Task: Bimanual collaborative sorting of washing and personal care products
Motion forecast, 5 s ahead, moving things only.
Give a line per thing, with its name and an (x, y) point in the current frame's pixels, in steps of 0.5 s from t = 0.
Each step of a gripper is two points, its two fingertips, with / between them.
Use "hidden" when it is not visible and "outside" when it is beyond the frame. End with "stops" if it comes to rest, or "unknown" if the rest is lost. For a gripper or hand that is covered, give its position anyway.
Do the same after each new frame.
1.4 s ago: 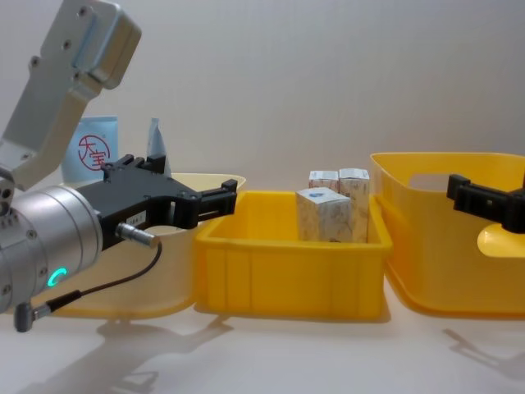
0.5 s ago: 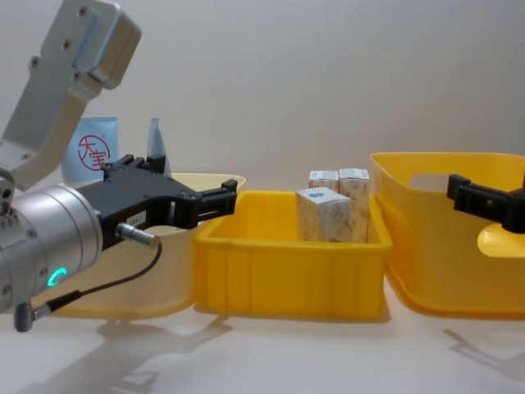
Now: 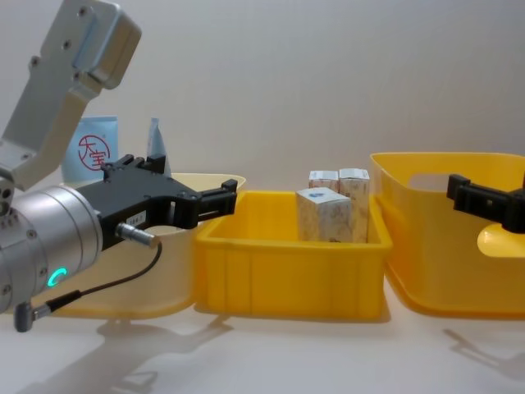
right gripper: (452, 188)/(523, 182) (421, 137)/(499, 132) (390, 85)/(473, 82) (348, 50)/(435, 51) (291, 117)/(348, 114) (281, 164)/(349, 158) (314, 165)/(378, 159) (303, 167)/(370, 161) (291, 175)/(361, 167) (284, 193)/(355, 184) (277, 213)/(349, 203)

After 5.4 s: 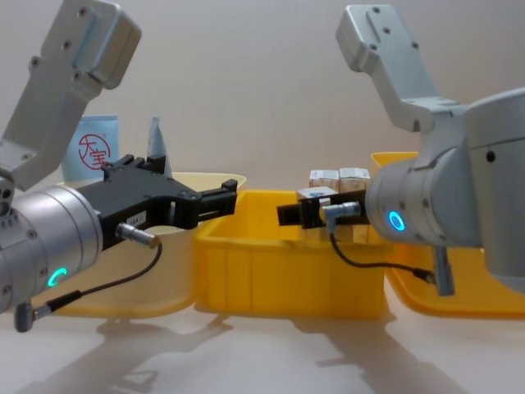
patterned soap box: (323, 239) (317, 238) (317, 236) (364, 159) (411, 82) (446, 64) (463, 135) (480, 206) (466, 227) (454, 229) (446, 230)
left gripper: (231, 195)/(159, 167) (231, 195)/(159, 167) (231, 195)/(159, 167) (231, 195)/(159, 167) (231, 195)/(159, 167) (231, 195)/(159, 167) (231, 195)/(159, 167) (231, 195)/(159, 167) (225, 185)/(152, 156) (208, 160)/(135, 130) (194, 153)/(123, 128)
right gripper: (280, 216)/(346, 206) (293, 216)/(334, 210) (293, 213)/(334, 208) (343, 131)/(384, 128) (393, 49)/(435, 48) (420, 19)/(467, 19) (413, 66)/(471, 65) (406, 114)/(475, 112) (400, 133)/(471, 129) (398, 137)/(469, 133) (397, 140)/(468, 135)

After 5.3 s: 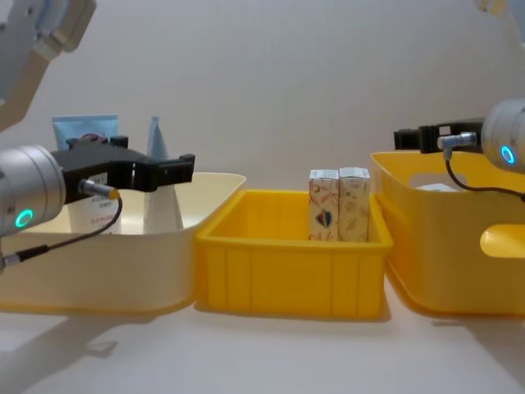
left gripper: (189, 167)/(121, 148) (185, 185)/(121, 170) (191, 195)/(131, 181) (194, 194)/(139, 183) (183, 191)/(158, 185) stops

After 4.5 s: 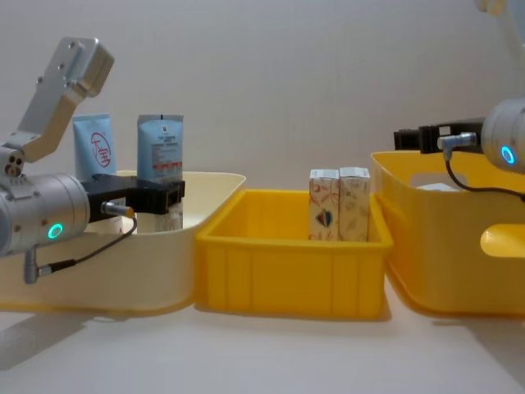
blue and white cleanser tube: (161, 198) (161, 198) (161, 198) (161, 198) (161, 198) (158, 191) (153, 180) (154, 133) (155, 77) (152, 85) (154, 85)
blue and white tube with red logo: (98, 195) (98, 195) (98, 195) (98, 195) (98, 195) (94, 193) (85, 190) (86, 176) (88, 160) (86, 179) (85, 194)
cream plastic bin: (105, 241) (105, 241) (105, 241) (105, 241) (105, 241) (105, 238) (105, 233) (106, 214) (107, 192) (105, 220) (103, 243)
left gripper: (180, 190)/(162, 186) (180, 190)/(162, 186) (180, 190)/(162, 186) (180, 190)/(162, 186) (180, 190)/(162, 186) (178, 183)/(159, 179) (173, 171)/(154, 167) (174, 125)/(155, 122) (176, 71)/(157, 69) (174, 80)/(155, 78) (176, 80)/(158, 80)

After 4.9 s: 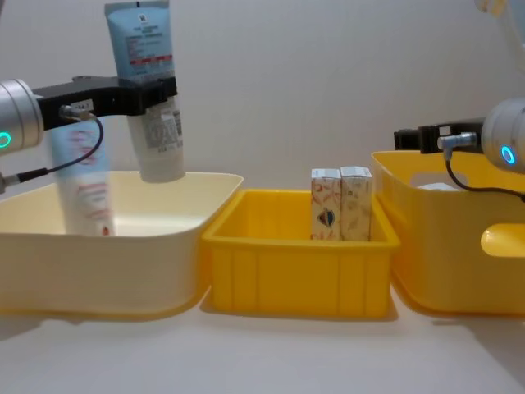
blue and white cleanser tube: (150, 91) (168, 61) (185, 31) (203, 1) (212, 12) (222, 23) (231, 34) (234, 42) (236, 46) (235, 49) (231, 53)
left gripper: (173, 86)/(154, 85) (189, 57)/(171, 57) (205, 29)/(187, 28) (221, 0)/(203, 0) (232, 6)/(214, 7) (242, 12)/(224, 13) (252, 20)/(234, 21) (255, 27)/(237, 28) (257, 31)/(239, 32) (255, 35)/(237, 36) (252, 39)/(234, 39)
right gripper: (397, 140)/(468, 135) (384, 125)/(454, 120) (371, 109)/(439, 105) (358, 94)/(425, 89) (321, 116)/(386, 102) (283, 138)/(347, 115) (244, 157)/(306, 127) (239, 140)/(300, 113) (238, 125)/(300, 111) (216, 109)/(274, 103) (198, 94)/(257, 89)

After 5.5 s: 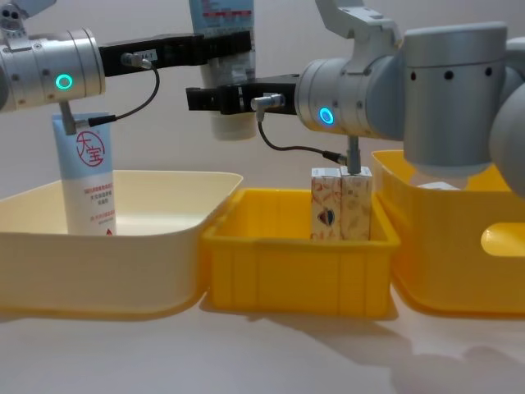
blue and white cleanser tube: (227, 54) (226, 54) (226, 54) (226, 54) (226, 53) (228, 53) (226, 49) (259, 37) (353, 40) (439, 31) (474, 29)
left gripper: (249, 41)/(231, 42) (247, 41)/(230, 42) (247, 41)/(230, 42) (247, 41)/(230, 42) (247, 41)/(230, 42) (250, 42)/(226, 42) (256, 42)/(218, 41) stops
right gripper: (189, 98)/(249, 89) (197, 100)/(243, 92) (202, 100)/(239, 94) (205, 99)/(238, 94) (208, 99)/(237, 94) (210, 98)/(238, 94) (207, 95)/(235, 90) (243, 84)/(271, 78) (341, 89)/(369, 82) (423, 83)/(454, 76) (455, 78)/(488, 72)

